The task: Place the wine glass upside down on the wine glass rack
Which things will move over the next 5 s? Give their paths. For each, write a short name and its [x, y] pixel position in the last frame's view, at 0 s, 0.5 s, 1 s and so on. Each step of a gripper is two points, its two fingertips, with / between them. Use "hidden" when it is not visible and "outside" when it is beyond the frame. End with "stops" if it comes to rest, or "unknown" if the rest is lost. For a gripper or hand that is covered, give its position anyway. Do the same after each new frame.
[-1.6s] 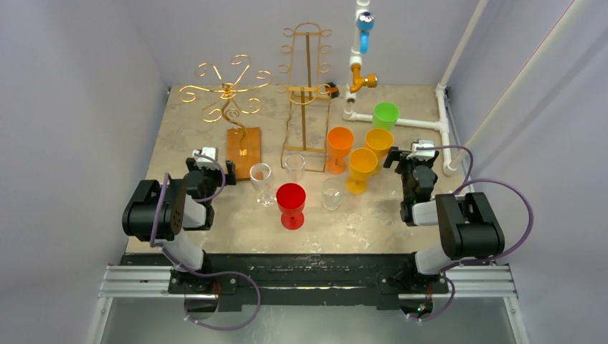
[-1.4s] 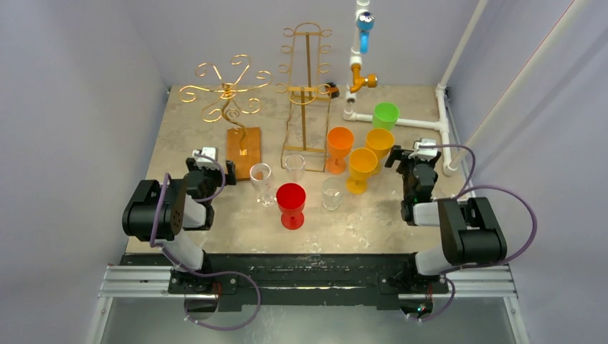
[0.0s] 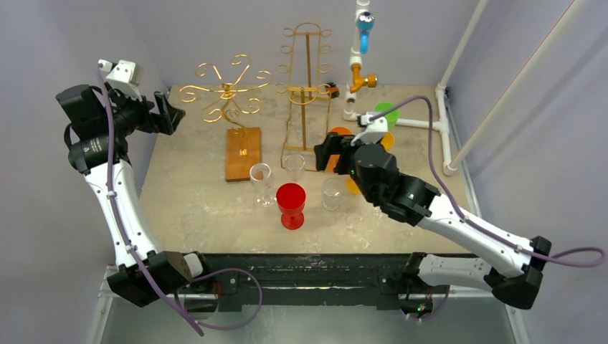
gold wine glass rack with wooden base: [231, 121] [231, 121] [231, 121] [231, 121] [230, 122] [227, 128] [224, 134] [223, 137] [221, 140] [218, 143] [214, 148]
robot's left gripper: [153, 103]/[184, 111] [173, 92]/[200, 110] [173, 88]/[190, 102] [171, 87]/[188, 104] [184, 88]/[190, 95] [180, 98]/[182, 102] [177, 100]/[179, 103] [171, 99]/[174, 107] [168, 101]/[181, 132] [173, 123]/[197, 152] [178, 129]/[209, 151]
robot's right gripper: [316, 145]/[347, 145] [269, 129]/[302, 124] [247, 122]/[280, 115] [246, 106]/[278, 102] [246, 103]/[276, 101] [242, 109]/[270, 107] [243, 127]/[270, 123] [240, 135]/[266, 130] [232, 107]/[259, 104] [231, 122]/[258, 118] [233, 123]/[252, 120]

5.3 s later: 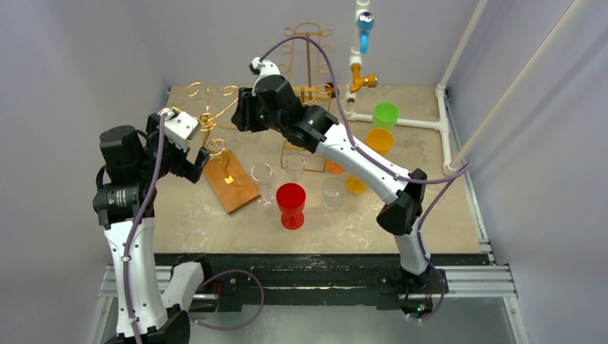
robot's left gripper: [179, 134]/[209, 156] [170, 126]/[205, 143] [141, 97]/[186, 109] [149, 106]/[187, 112] [155, 109]/[191, 116] [156, 110]/[192, 119] [147, 86]/[187, 96] [160, 92]/[197, 104] [165, 101]/[199, 114] stops
robot's right gripper: [233, 120]/[244, 118] [231, 110]/[243, 109] [234, 116]/[245, 114] [231, 113]/[243, 112] [228, 115]/[253, 111] [236, 116]/[267, 109] [275, 136]/[303, 127] [284, 163]/[304, 155] [294, 151]/[312, 146] [292, 153]/[310, 147] [301, 157]/[315, 151]

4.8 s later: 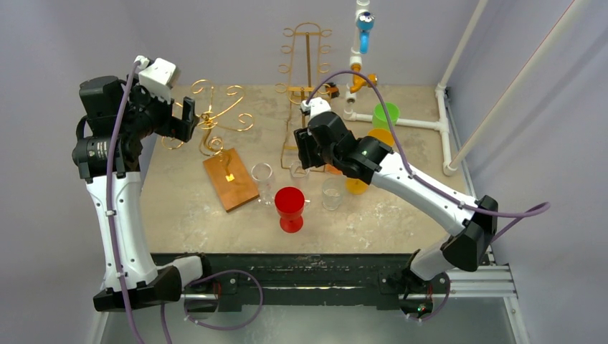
clear champagne flute: [300, 181] [300, 181] [300, 181] [298, 161] [304, 136] [276, 110] [253, 97] [240, 98] [236, 98] [229, 100] [225, 112]
robot's left gripper: [165, 102]/[198, 118] [165, 99]/[198, 115] [168, 101]/[202, 117] [176, 100]/[208, 118] [190, 99]/[218, 116] [201, 99]/[225, 115] [209, 102]/[226, 114] [216, 105]/[218, 106] [193, 78]/[197, 81] [183, 65]/[187, 69] [197, 85]/[201, 89]
robot's right gripper: [300, 155]/[316, 149] [299, 165]/[311, 159] [303, 166]/[305, 165] [306, 149]/[308, 148] [326, 119]/[330, 117] [313, 78]/[316, 76] [286, 79]/[289, 78] [274, 90]/[277, 89] [269, 117]/[295, 103] [276, 136]/[298, 111] [250, 149]/[269, 123]

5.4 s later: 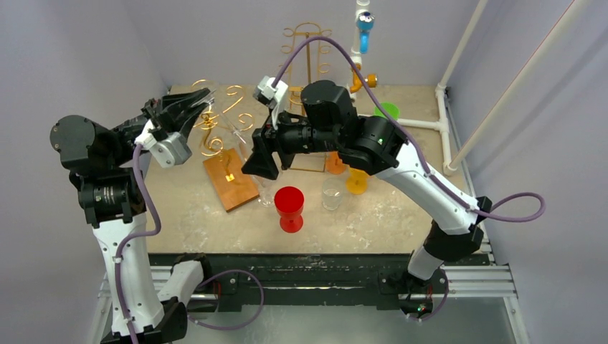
clear champagne flute: [228, 127] [231, 131] [230, 137] [226, 143] [220, 150] [214, 158] [209, 159] [209, 161] [216, 161] [220, 160] [220, 163]
robot's left gripper: [209, 91]/[211, 96] [184, 61]/[215, 107] [148, 82]/[189, 103] [155, 116]/[181, 130] [159, 129]/[176, 138] [157, 131]/[173, 140] [156, 130]/[171, 138] [155, 129]/[171, 137] [156, 130]/[171, 137] [156, 130]/[170, 137] [160, 135]/[175, 144]
robot's right gripper: [243, 167]/[254, 148] [242, 170]/[254, 155] [239, 174]/[254, 162] [230, 174]/[244, 164] [224, 178]/[239, 168] [216, 188]/[230, 177] [217, 191]/[230, 179] [211, 186]/[223, 172] [213, 185]/[225, 170] [217, 183]/[230, 169] [213, 188]/[229, 172]

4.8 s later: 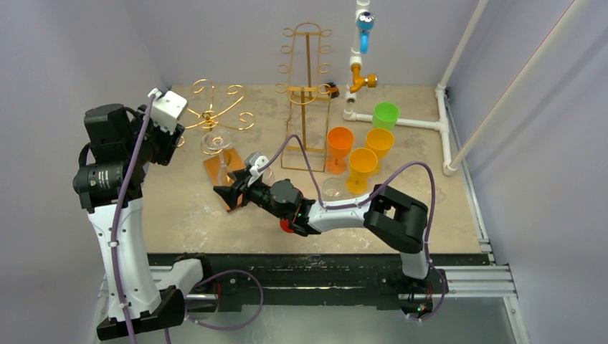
gold wine glass rack with wooden base: [214, 148] [214, 148] [214, 148] [214, 147] [211, 145] [209, 145] [207, 145] [205, 145] [204, 146] stops
clear champagne flute: [219, 163] [221, 163] [220, 165] [217, 164] [209, 162] [206, 160] [205, 161] [200, 162] [197, 163] [197, 165] [187, 165]
robot's left gripper: [158, 133]/[173, 141] [164, 142]/[179, 150] [163, 141]/[174, 148] [162, 140]/[172, 146] [156, 131]/[166, 136] [155, 134]/[163, 138] [151, 134]/[170, 144] [150, 132]/[170, 143] [148, 129]/[165, 137] [145, 123]/[160, 130] [144, 120]/[158, 126]
robot's right gripper: [215, 186]/[228, 173] [215, 191]/[236, 171] [218, 183]/[239, 160] [231, 130]/[257, 113] [234, 136]/[257, 123] [229, 130]/[253, 116] [224, 103]/[249, 91] [229, 107]/[253, 96] [228, 97]/[248, 88] [229, 100]/[239, 96] [237, 101]/[243, 98]

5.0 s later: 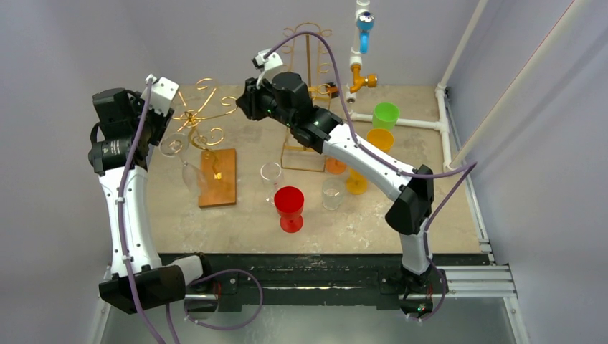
clear champagne flute: [186, 165] [198, 160] [199, 157] [197, 156] [196, 156] [194, 155] [191, 156] [189, 157] [191, 159] stops
robot's left gripper: [144, 120]/[158, 126] [145, 117]/[160, 124] [139, 109]/[164, 121] [111, 87]/[144, 103] [120, 103]/[144, 113] [125, 111]/[143, 117] [128, 116]/[145, 121] [133, 110]/[147, 112] [128, 101]/[142, 104] [106, 88]/[140, 95] [86, 67]/[130, 78]
robot's right gripper: [238, 101]/[243, 98] [245, 109]/[253, 106] [239, 97]/[253, 92] [224, 89]/[243, 82] [228, 87]/[242, 83] [229, 93]/[239, 89] [233, 93]/[240, 90] [235, 96]/[242, 94] [237, 101]/[243, 100] [233, 116]/[255, 111] [253, 112]/[281, 103]

